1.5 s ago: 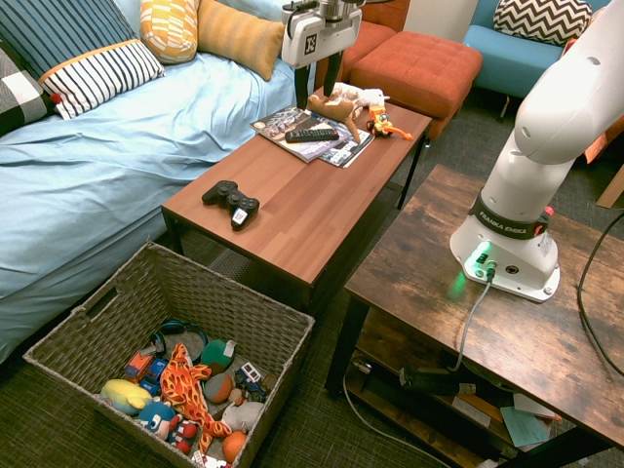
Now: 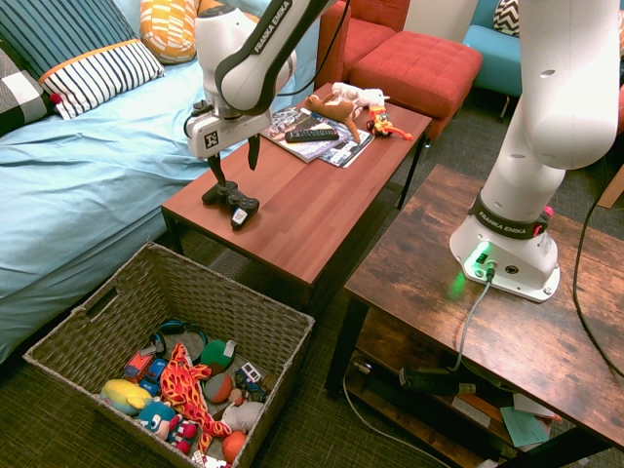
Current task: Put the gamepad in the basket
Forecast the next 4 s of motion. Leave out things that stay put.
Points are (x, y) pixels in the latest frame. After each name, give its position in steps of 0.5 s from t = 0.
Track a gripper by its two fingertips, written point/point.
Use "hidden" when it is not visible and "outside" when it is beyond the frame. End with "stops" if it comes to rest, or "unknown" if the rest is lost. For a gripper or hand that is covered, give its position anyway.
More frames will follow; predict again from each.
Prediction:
black gamepad: (231, 203) (231, 203) (231, 203) (231, 203) (227, 203) (215, 186) (184, 216) (173, 287) (179, 326)
robot gripper: (223, 186)/(253, 170) (216, 200)/(246, 183) (218, 215)/(247, 198) (216, 216)/(244, 200) (219, 213)/(239, 201) (209, 196)/(228, 186) (176, 227)/(197, 214) (163, 298)/(183, 284) (167, 336)/(187, 321)

